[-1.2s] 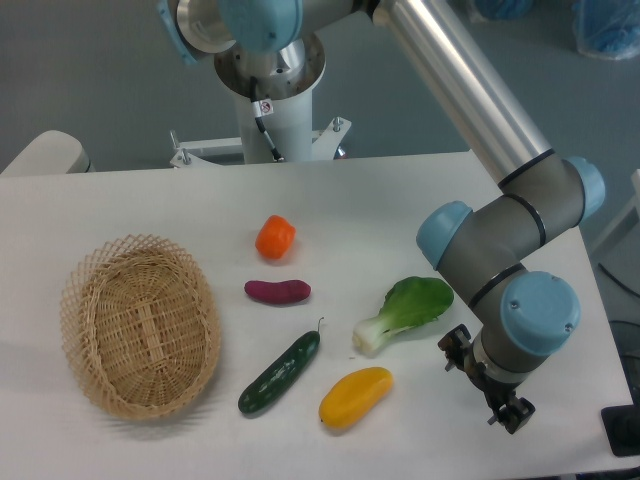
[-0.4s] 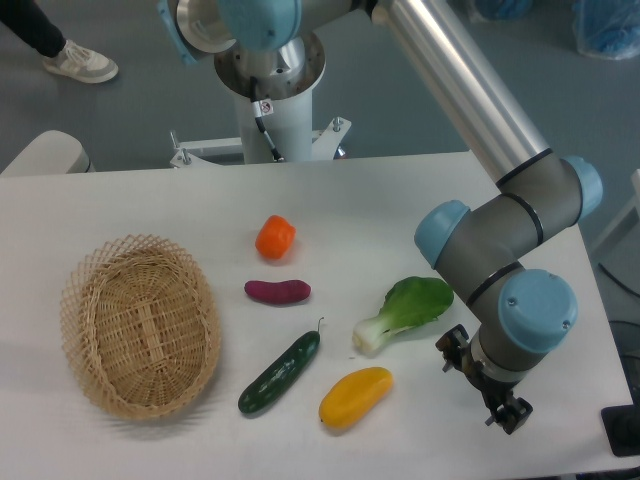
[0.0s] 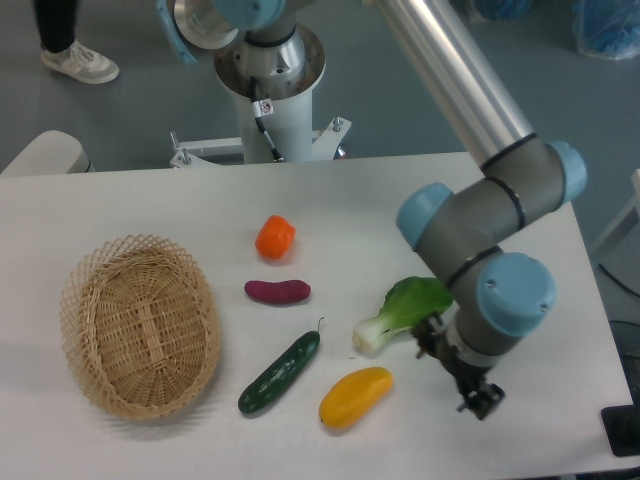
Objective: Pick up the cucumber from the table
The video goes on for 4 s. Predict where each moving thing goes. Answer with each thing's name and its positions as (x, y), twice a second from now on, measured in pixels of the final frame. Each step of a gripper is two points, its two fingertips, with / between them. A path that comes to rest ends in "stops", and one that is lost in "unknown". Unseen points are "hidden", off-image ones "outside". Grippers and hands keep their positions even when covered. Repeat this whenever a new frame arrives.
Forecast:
dark green cucumber: (280, 374) (280, 374) (280, 374) (280, 374) (287, 376) (305, 379) (343, 391) (381, 404) (401, 412)
gripper: (465, 404)/(427, 356) (386, 388)/(350, 342) (341, 370)/(304, 330) (315, 374)/(282, 342) (300, 375)/(289, 366) (315, 363)/(312, 360) (356, 371)/(352, 367) (401, 396)/(397, 392) (421, 405)/(417, 400)

